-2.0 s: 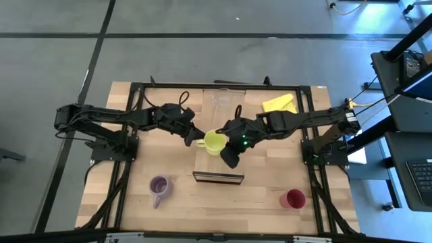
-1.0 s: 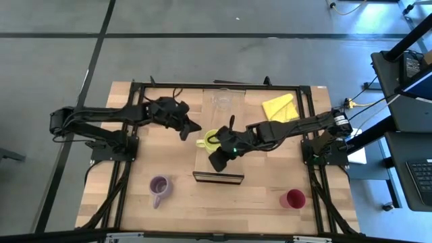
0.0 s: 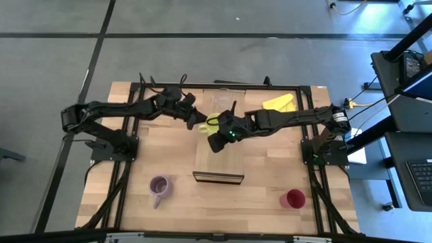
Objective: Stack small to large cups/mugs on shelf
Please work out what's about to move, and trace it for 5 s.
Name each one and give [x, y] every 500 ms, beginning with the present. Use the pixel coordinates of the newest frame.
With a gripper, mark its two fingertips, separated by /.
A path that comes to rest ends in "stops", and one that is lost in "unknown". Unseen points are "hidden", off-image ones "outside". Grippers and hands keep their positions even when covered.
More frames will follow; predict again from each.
yellow mug: [214, 124] [217, 119] [217, 117] [218, 117] [218, 116] [218, 116] [218, 116] stops
robot's left gripper: [210, 120]/[210, 120] [212, 116]/[213, 116] [212, 113]/[212, 114] [203, 113]/[203, 113] [193, 110]/[193, 111] [193, 117]/[193, 118] [193, 118]/[193, 120] [196, 122]/[196, 123] stops
robot's right gripper: [215, 136]/[215, 136] [222, 130]/[222, 130] [220, 128]/[220, 128] [214, 131]/[214, 131] [209, 125]/[209, 125] [208, 122]/[209, 122] [199, 126]/[199, 125] [220, 115]/[220, 115] [221, 114]/[221, 114] [220, 117]/[221, 117] [225, 113]/[225, 113]

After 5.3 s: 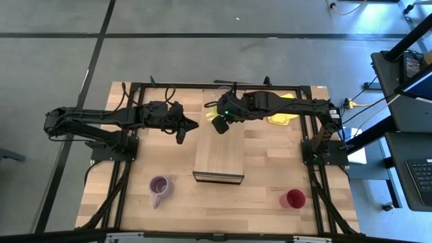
robot's left gripper: [198, 124]/[199, 125] [198, 124]/[199, 125] [198, 124]/[199, 125] [198, 124]/[199, 125] [199, 130]/[199, 131] [195, 126]/[194, 127] [183, 108]/[182, 109] [155, 110]/[154, 110] [146, 141]/[146, 141] [136, 111]/[135, 112] [160, 111]/[158, 116]
robot's right gripper: [225, 115]/[225, 114] [223, 120]/[224, 120] [224, 115]/[224, 115] [236, 107]/[237, 106] [212, 130]/[213, 129] [203, 128]/[204, 127] [209, 119]/[209, 119] [247, 107]/[247, 107] [248, 112]/[248, 112] [251, 110]/[252, 109] [251, 107]/[253, 104]

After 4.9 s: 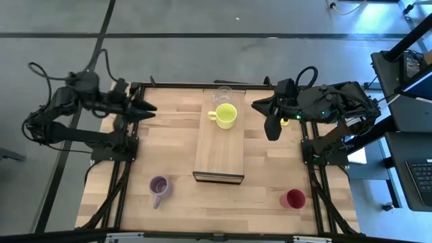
purple mug: [161, 188] [161, 188] [161, 188] [161, 188] [161, 188] [160, 189] [160, 189] [163, 181] [169, 170] [174, 158] [193, 149]
robot's left gripper: [158, 110]/[157, 114] [140, 122]/[140, 126] [146, 152]/[146, 156] [152, 174]/[153, 178] [149, 178]/[152, 181] [149, 184]/[153, 185] [150, 182]/[153, 184] [163, 176]/[163, 177] [163, 168]/[163, 168] [170, 149]/[170, 149] [195, 131]/[195, 132]
robot's right gripper: [252, 106]/[253, 104] [250, 108]/[254, 102] [252, 110]/[256, 103] [253, 116]/[257, 108] [253, 118]/[257, 110] [253, 118]/[256, 110] [255, 118]/[258, 110] [255, 118]/[258, 109] [255, 116]/[258, 108] stops

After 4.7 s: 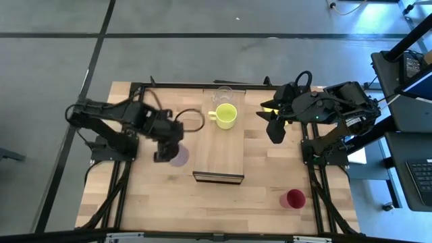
purple mug: [176, 155] [201, 146] [215, 147] [218, 140] stops
robot's left gripper: [174, 141]/[174, 141] [202, 131]/[202, 132] [219, 133]/[219, 133] [219, 128]/[219, 128] [220, 129]/[220, 130] [223, 128]/[223, 130] [225, 120]/[225, 122] [206, 111]/[206, 114] [194, 115]/[194, 118] stops
robot's right gripper: [257, 114]/[261, 106] [257, 112]/[261, 104] [257, 112]/[261, 104] [257, 110]/[262, 102] [257, 110]/[262, 102] [258, 110]/[263, 102] [259, 111]/[264, 103] [259, 132]/[264, 125] [278, 170]/[283, 167] [298, 198]/[306, 195] [302, 196]/[310, 193]

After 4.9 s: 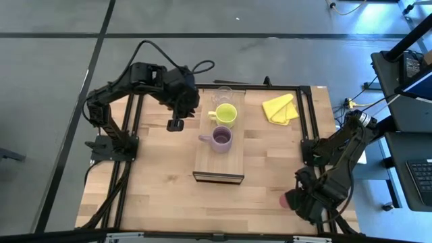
red cup: [293, 199] [287, 196] [282, 194] [263, 183] [243, 167] [233, 154] [235, 152] [236, 153] [236, 154] [234, 159] [233, 164]
robot's left gripper: [193, 114]/[193, 116] [194, 112]/[194, 114] [198, 108]/[198, 110] [191, 113]/[191, 115] [171, 118]/[171, 120] [169, 136]/[169, 137] [179, 153]/[179, 154] [183, 160]/[183, 161] [194, 166]/[194, 167] [200, 168]/[200, 169] [195, 167]/[195, 168]
robot's right gripper: [303, 196]/[311, 193] [298, 197]/[305, 194] [297, 197]/[298, 197] [282, 174]/[282, 174] [253, 161]/[253, 161] [246, 147]/[246, 146] [247, 144]/[248, 144] [248, 145]/[248, 145] [249, 145]/[249, 145] [252, 152]/[252, 152] [249, 155]/[249, 154]

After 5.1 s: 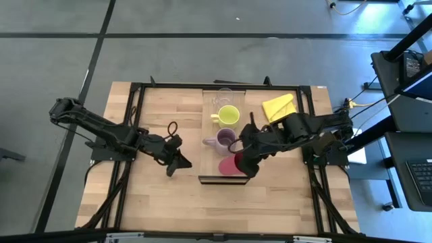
robot's left gripper: [192, 165]/[192, 166] [182, 163]/[182, 163] [181, 164]/[181, 164] [188, 162]/[188, 162] [199, 163]/[199, 163] [208, 171]/[208, 171] [215, 174]/[215, 174] [219, 172]/[219, 172] [219, 167]/[219, 167] stops
robot's right gripper: [245, 156]/[246, 155] [240, 157]/[240, 156] [240, 159]/[240, 159] [241, 161]/[241, 160] [238, 162]/[239, 161] [238, 163]/[239, 162] [239, 164]/[240, 163] [241, 164]/[241, 163] [242, 164]/[243, 163] [236, 164]/[237, 162] [233, 163]/[236, 160]

